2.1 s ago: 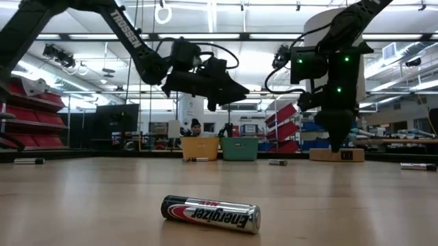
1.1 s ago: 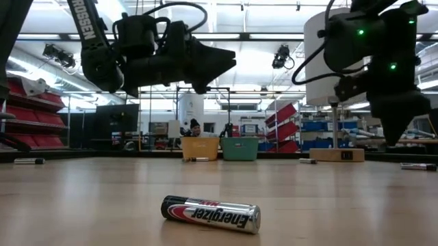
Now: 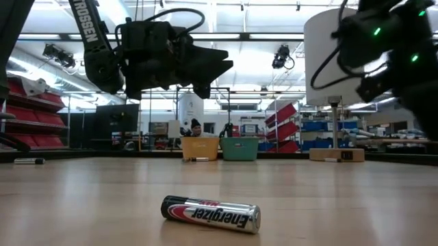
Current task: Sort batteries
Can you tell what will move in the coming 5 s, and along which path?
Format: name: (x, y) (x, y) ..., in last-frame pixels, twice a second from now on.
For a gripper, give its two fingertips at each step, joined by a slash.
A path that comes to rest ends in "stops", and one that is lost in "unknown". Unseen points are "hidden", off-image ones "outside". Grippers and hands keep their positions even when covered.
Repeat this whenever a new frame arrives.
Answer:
silver and black battery: (333, 160) (334, 160) (334, 160) (334, 160) (334, 160) (334, 160) (334, 160) (334, 160) (334, 160) (328, 157) (313, 151)
robot's left gripper: (233, 63)/(228, 54) (225, 64)/(215, 53) (229, 73)/(220, 66) (227, 104)/(223, 98) (222, 112)/(219, 108) (217, 124)/(219, 123) (214, 122)/(218, 121) (189, 99)/(191, 100) (184, 88)/(188, 88) stops
robot's right gripper: outside/(437, 137) outside outside (382, 143)/(358, 140) (374, 151)/(348, 148) (382, 160)/(349, 155) (372, 155)/(339, 150) (347, 161)/(317, 155) (356, 160)/(325, 158) (349, 163)/(321, 161) (346, 166)/(331, 165)

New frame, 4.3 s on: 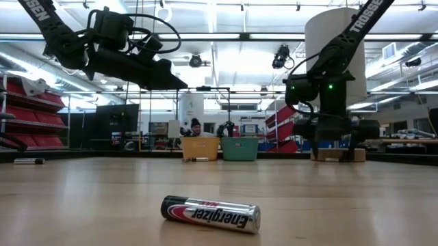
silver and black battery: (334, 160) (319, 154) (304, 147) (260, 118) (220, 126) hidden hidden hidden hidden hidden hidden
robot's left gripper: (184, 86)/(188, 86) (184, 85)/(188, 85) (185, 88)/(189, 88) (182, 92)/(185, 92) (173, 85)/(175, 84) (170, 107)/(170, 106) (174, 93)/(171, 90) (171, 103)/(170, 102) (174, 100)/(174, 99) (179, 114)/(179, 114) (197, 134)/(201, 135)
robot's right gripper: (349, 162)/(319, 159) (352, 167)/(333, 166) (331, 162)/(317, 158) (254, 109)/(250, 107) (207, 118)/(211, 117) (195, 118)/(200, 115) (184, 122)/(182, 113) (195, 144)/(192, 135) (207, 149)/(203, 142) (240, 148)/(238, 145) (319, 121)/(317, 121)

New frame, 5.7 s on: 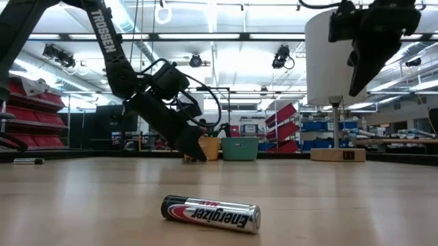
silver and black battery: (200, 159) (203, 151) (207, 142) (222, 107) (229, 95) stops
robot's left gripper: (199, 157)/(205, 160) (199, 164)/(200, 164) (204, 156)/(205, 156) (226, 108)/(226, 107) (236, 87)/(236, 86) (235, 89)/(236, 87) (236, 88)/(236, 87) (230, 98)/(233, 96) (216, 92)/(220, 89) (193, 114)/(197, 114) (177, 134)/(181, 134)
robot's right gripper: (356, 92)/(354, 95) (351, 88)/(349, 92) (338, 91)/(337, 94) (282, 82)/(283, 90) (244, 86)/(247, 92) (238, 83)/(240, 88) (239, 85)/(239, 86) (239, 88)/(239, 89) (241, 94)/(241, 94) (235, 92)/(235, 92) (234, 87)/(235, 87)

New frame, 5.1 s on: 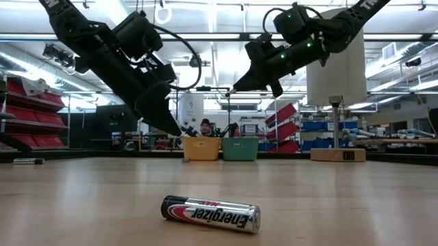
silver and black battery: (231, 92) (210, 118) (210, 121) (210, 124) hidden hidden hidden hidden hidden hidden hidden
robot's left gripper: (177, 134)/(180, 135) (170, 140)/(174, 141) (162, 149)/(166, 149) (170, 140)/(175, 140) (171, 135)/(177, 134) (171, 139)/(179, 137) (183, 146)/(192, 145) (182, 150)/(191, 148) (182, 151)/(193, 150) (179, 158)/(190, 157) (185, 167)/(190, 167)
robot's right gripper: (235, 88)/(236, 89) (213, 113)/(213, 113) (208, 116)/(208, 116) (212, 118)/(214, 119) (210, 113)/(215, 115) (228, 120)/(233, 121) (231, 116)/(236, 118) (236, 104)/(242, 105) (251, 102)/(256, 103) (259, 101)/(265, 101) (261, 102)/(266, 101)

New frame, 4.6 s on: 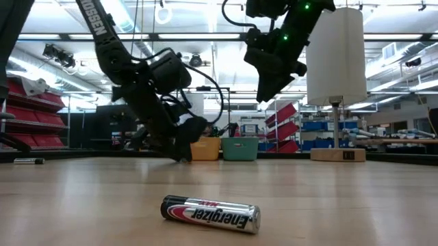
silver and black battery: (186, 160) (185, 160) (188, 156) (205, 111) (201, 111) hidden hidden hidden hidden hidden hidden
silver and black battery: (29, 161) (29, 161) (29, 161) (29, 161) (29, 161) (29, 161) (29, 161) (29, 161) (29, 161) (34, 161) (101, 140)
robot's left gripper: (179, 161)/(190, 161) (185, 168)/(188, 168) (194, 159)/(196, 159) (211, 113)/(213, 112) (200, 116)/(202, 115) (194, 110)/(202, 106) (133, 120)/(135, 117) (55, 137)/(53, 137) (29, 154)/(30, 158) (30, 164)/(30, 166) (92, 149)/(93, 150)
robot's right gripper: (259, 101)/(265, 101) (262, 102)/(267, 102) (275, 119)/(280, 117) (278, 135)/(284, 138) (275, 134)/(280, 137) (275, 134)/(280, 137) (283, 134)/(286, 137) (283, 128)/(285, 131) (286, 126)/(287, 129) (286, 126)/(288, 129) (292, 133)/(292, 135)

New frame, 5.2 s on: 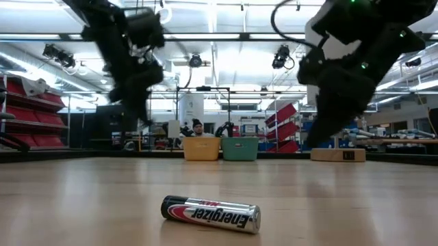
silver and black battery: hidden hidden hidden hidden hidden hidden hidden (293, 115) (247, 102) (205, 100) (201, 119)
silver and black battery: (144, 126) (188, 116) hidden hidden hidden hidden hidden hidden hidden hidden hidden
robot's left gripper: (144, 128)/(145, 128) (193, 113)/(195, 113) (201, 125)/(205, 124) (200, 111)/(206, 109) (212, 95)/(216, 92) (212, 94)/(216, 91) (210, 78)/(215, 73) (184, 70)/(186, 63) (162, 57)/(165, 46) (165, 81)/(169, 72) (166, 91)/(171, 84)
robot's right gripper: (306, 146)/(307, 147) (350, 168)/(351, 167) (368, 172)/(369, 171) outside outside outside outside (398, 159)/(397, 159) (230, 73)/(230, 74) (202, 97)/(203, 97) (198, 112)/(199, 112)

